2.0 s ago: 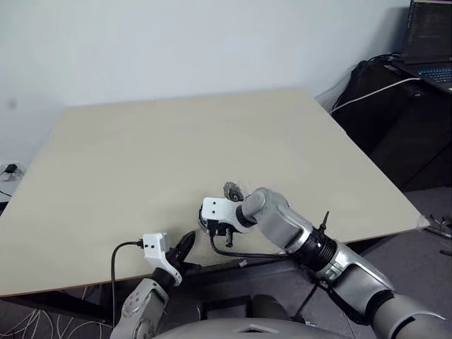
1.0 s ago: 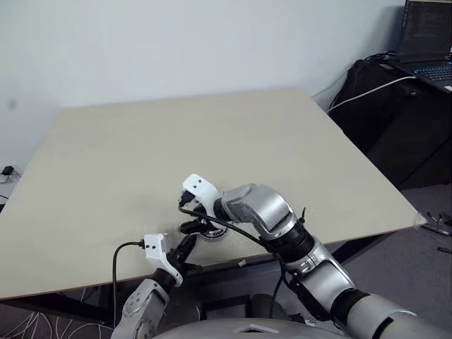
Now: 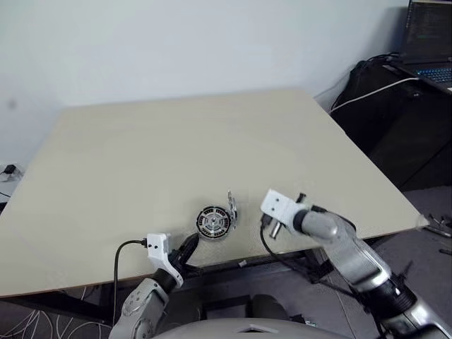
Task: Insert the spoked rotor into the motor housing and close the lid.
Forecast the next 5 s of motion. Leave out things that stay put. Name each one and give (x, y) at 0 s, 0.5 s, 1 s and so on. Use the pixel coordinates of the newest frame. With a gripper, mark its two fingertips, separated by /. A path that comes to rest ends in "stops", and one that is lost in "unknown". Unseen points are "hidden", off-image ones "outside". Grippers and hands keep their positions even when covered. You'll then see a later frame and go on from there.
right gripper: (266, 218)/(270, 215) (247, 212)/(249, 210) (227, 211)/(229, 208) (215, 220)/(216, 218) (211, 220)/(216, 215) (208, 216)/(224, 196) (202, 223)/(218, 202) (204, 223)/(219, 206) stops

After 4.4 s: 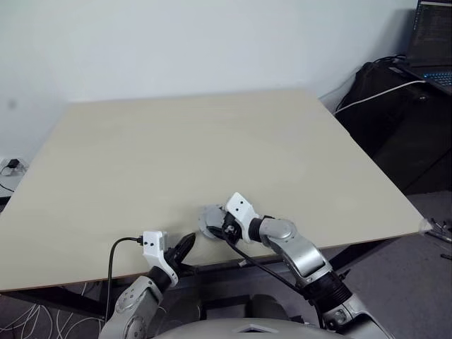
left gripper: (193, 233)/(195, 234) (193, 234)/(195, 235) (193, 235)/(195, 235) (193, 235)/(195, 236) (191, 231)/(193, 232) (189, 227)/(191, 228) (193, 217)/(195, 218) (195, 212)/(197, 214) (201, 214)/(203, 215) (204, 213)/(206, 215) (206, 214)/(208, 215)

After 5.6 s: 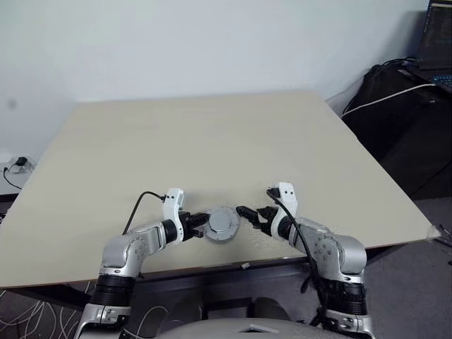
round gray motor housing with lid: (221, 225) (220, 225) (220, 225) (218, 226) (213, 227) (213, 227) (212, 226) (209, 226) (206, 227) (205, 226) (208, 214)
left gripper: (208, 214)/(210, 215) (208, 214)/(210, 215) (207, 215)/(209, 216) (205, 215)/(208, 216) (203, 214)/(205, 215) (202, 214)/(204, 215) (200, 213)/(202, 215) (197, 213)/(199, 214) (196, 211)/(198, 213) (203, 208)/(205, 209) (184, 208)/(186, 208)
right gripper: (236, 209)/(239, 207) (229, 220)/(231, 218) (222, 210)/(227, 214) (219, 213)/(226, 219) (214, 217)/(228, 231) (211, 218)/(226, 230) (212, 219)/(224, 229) (214, 220)/(222, 226) (213, 222)/(220, 228) (213, 222)/(220, 227) (218, 210)/(224, 217)

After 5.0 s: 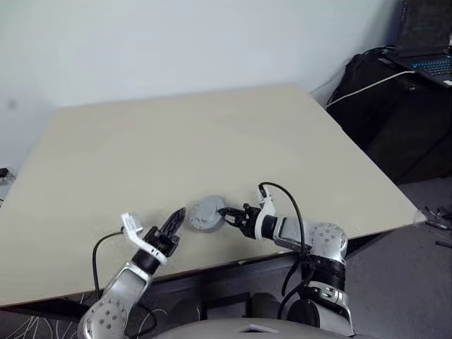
round gray motor housing with lid: (208, 214) (204, 201) (191, 197) (184, 203) (182, 209) (181, 208) (176, 203) (165, 191) (150, 181) stops
left gripper: (184, 208)/(186, 208) (171, 217)/(173, 217) (176, 210)/(178, 215) (178, 209)/(182, 221) (177, 207)/(180, 220) (176, 207)/(177, 217) (170, 203)/(172, 211) (161, 190)/(162, 197) (146, 179)/(148, 186) (145, 173)/(148, 182) (148, 171)/(149, 182)
right gripper: (218, 210)/(224, 217) (214, 199)/(220, 206) (203, 194)/(210, 203) (196, 200)/(204, 208) (193, 208)/(200, 215) (193, 207)/(200, 215) (195, 206)/(204, 212) (204, 206)/(217, 206) (211, 206)/(231, 196) (211, 206)/(233, 189) (210, 206)/(233, 190)

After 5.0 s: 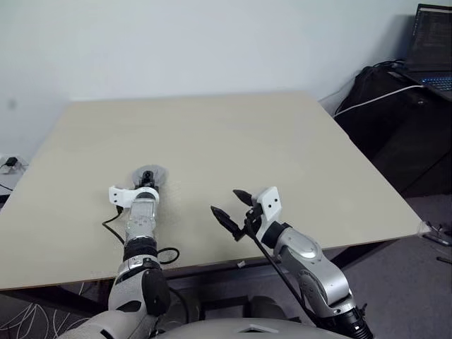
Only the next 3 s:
left gripper: (148, 171)/(149, 182) (141, 186)/(151, 193) (132, 209)/(155, 206) (124, 224)/(155, 215) (125, 215)/(159, 209) (127, 215)/(160, 210) (130, 214)/(162, 209)
right gripper: (210, 206)/(233, 190) (226, 205)/(250, 192) (246, 203)/(272, 194) (265, 202)/(295, 198) (268, 210)/(297, 208) (277, 206)/(308, 207) (275, 208)/(305, 209)

